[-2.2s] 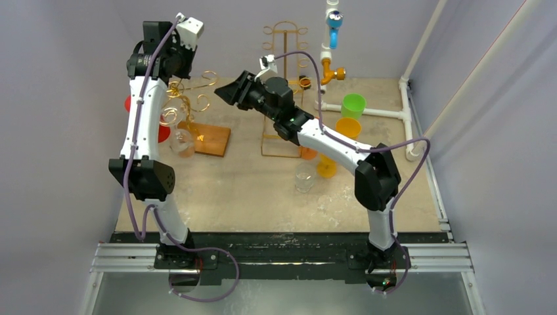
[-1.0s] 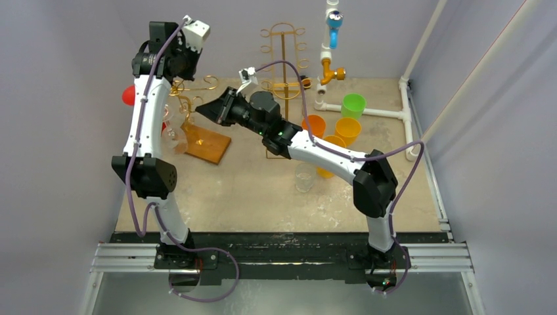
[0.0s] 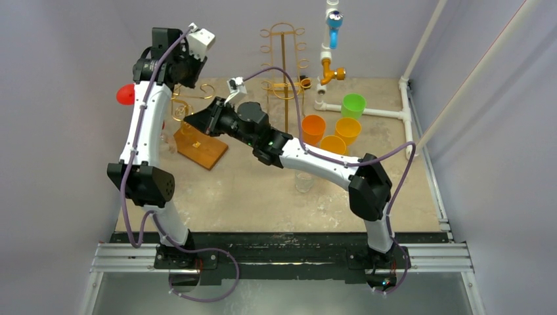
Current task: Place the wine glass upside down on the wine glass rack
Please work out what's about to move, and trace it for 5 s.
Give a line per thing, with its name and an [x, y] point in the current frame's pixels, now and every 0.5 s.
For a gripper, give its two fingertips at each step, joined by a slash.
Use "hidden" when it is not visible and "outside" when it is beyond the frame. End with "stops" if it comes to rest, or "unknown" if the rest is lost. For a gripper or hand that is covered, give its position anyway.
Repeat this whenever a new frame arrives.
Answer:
red wine glass: [141, 110] [140, 102] [147, 102] [162, 112] [163, 122] hidden [131, 155] stops
robot's left gripper: [194, 76]/[200, 80] [186, 75]/[207, 89] [178, 66]/[205, 82] [185, 70]/[198, 78] [183, 66]/[195, 73] [160, 48]/[184, 59] [130, 63]/[159, 71] [107, 67]/[140, 74] [121, 76]/[147, 81] [115, 76]/[134, 79] [114, 77]/[134, 80]
robot's right gripper: [187, 119]/[188, 119] [188, 121]/[189, 121] [190, 122]/[192, 121] [192, 122]/[193, 122] [194, 121]/[195, 121] [196, 122]/[197, 122] [204, 117]/[208, 117] [217, 111]/[223, 111] [223, 121]/[231, 119] [196, 119]/[207, 116] [186, 120]/[195, 119]

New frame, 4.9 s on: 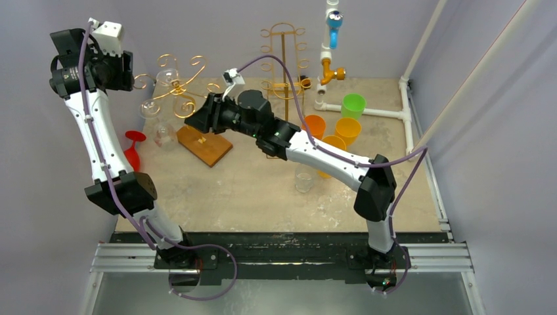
robot's left gripper: [114, 77]/[133, 80] [108, 73]/[137, 79] [104, 74]/[138, 81] [101, 75]/[138, 83] [103, 98]/[136, 103] [95, 85]/[129, 91] stops
robot's right gripper: [186, 120]/[195, 119] [209, 130]/[225, 126] [282, 155]/[305, 151] [293, 162]/[313, 159] [234, 145]/[255, 138] [190, 130]/[210, 122] [183, 116]/[200, 112] [182, 111]/[196, 109] [189, 107]/[193, 107] [200, 107]/[219, 105] [268, 62]/[290, 61]

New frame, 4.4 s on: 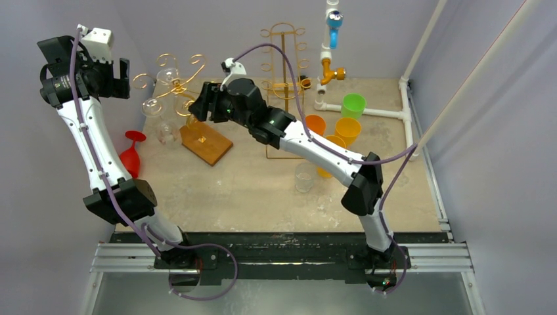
rectangular gold wire rack: [284, 90] [285, 90] [286, 89] [283, 88] [272, 87] [265, 84] [267, 77] stops
robot's right gripper: [190, 107]/[208, 106] [254, 74]/[277, 72] [261, 76]/[278, 73] [268, 70]/[281, 68] [256, 77]/[268, 73] [256, 69]/[266, 62] [254, 64]/[277, 51] [240, 53]/[265, 43] [214, 90]/[229, 90] [210, 87]/[218, 89] [211, 96]/[211, 96]

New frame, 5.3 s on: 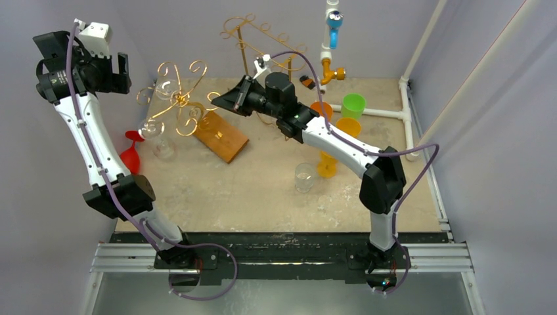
gold spiral glass rack with wooden base: [193, 113] [205, 107] [215, 102] [220, 99] [226, 96] [227, 96] [228, 96] [230, 96] [231, 98] stops
clear round wine glass: [158, 140] [175, 133] [189, 126] [193, 118] [197, 111] [200, 110] [201, 109] [203, 112] [207, 117] stops
clear champagne flute: [169, 97] [178, 109] [186, 117] [190, 115] stops
robot's left gripper: [101, 77]/[130, 82] [119, 77]/[145, 82] [139, 88]/[162, 92] [156, 76]/[172, 79] [152, 80]/[167, 92] [165, 61]/[181, 80] [185, 60]/[193, 73] [193, 70]/[194, 71] [194, 80]/[194, 82] [194, 83]/[194, 85] [184, 76]/[185, 78]
robot's right gripper: [216, 101]/[216, 101] [232, 95]/[233, 96] [242, 89]/[242, 90] [247, 87]/[248, 87] [254, 84]/[254, 85] [257, 84]/[257, 85] [258, 84]/[259, 84] [260, 81]/[260, 82] [263, 83]/[263, 84] [265, 87]/[265, 88] [264, 88]/[264, 89]

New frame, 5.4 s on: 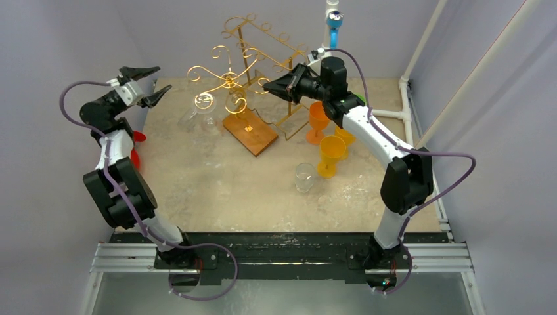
gold spiral glass rack with wooden base: [233, 101] [233, 101] [234, 101] [235, 107] [239, 122] [241, 129] stops
clear round wine glass: [208, 117] [208, 117] [208, 116] [211, 120] [222, 137] [231, 149] [239, 154] [241, 157] stops
robot's left gripper: [160, 68]/[171, 85] [186, 66]/[195, 84] [193, 65]/[198, 75] [199, 70]/[200, 73] [199, 95]/[200, 97] [204, 110]/[205, 114] [193, 99]/[204, 132] [167, 95]/[182, 120] [152, 63]/[173, 73] [181, 101]/[203, 106] [181, 108]/[202, 114]
robot's right gripper: [266, 87]/[266, 88] [266, 87]/[267, 87] [267, 86]/[267, 87] [267, 86]/[267, 87] [273, 94]/[273, 95] [279, 102]/[280, 102] [284, 103]/[284, 104] [286, 93]/[290, 97] [285, 90]/[295, 100] [299, 98]/[314, 105] [308, 121]/[324, 128]

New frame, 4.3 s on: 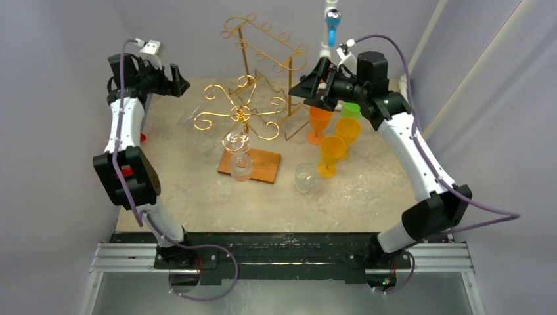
clear champagne flute: [191, 114] [191, 114] [191, 114] [187, 109] [165, 79] [157, 56] [162, 61] [180, 89] [201, 114] [210, 121] [212, 118]
robot's left gripper: [168, 79]/[190, 84] [184, 108]/[205, 113] [184, 114]/[202, 120] [186, 118]/[199, 123] [160, 98]/[173, 100] [148, 61]/[159, 70] [159, 75]/[171, 89] [172, 103]/[181, 117] [189, 123]/[196, 137] [204, 128]/[208, 142] [207, 123]/[211, 137]
robot's right gripper: [291, 91]/[305, 101] [304, 115]/[320, 123] [308, 120]/[324, 127] [309, 116]/[325, 122] [309, 106]/[325, 111] [266, 87]/[284, 84] [269, 87]/[289, 84] [270, 94]/[291, 90] [270, 97]/[293, 94] [269, 99]/[292, 97] [250, 101]/[273, 100]

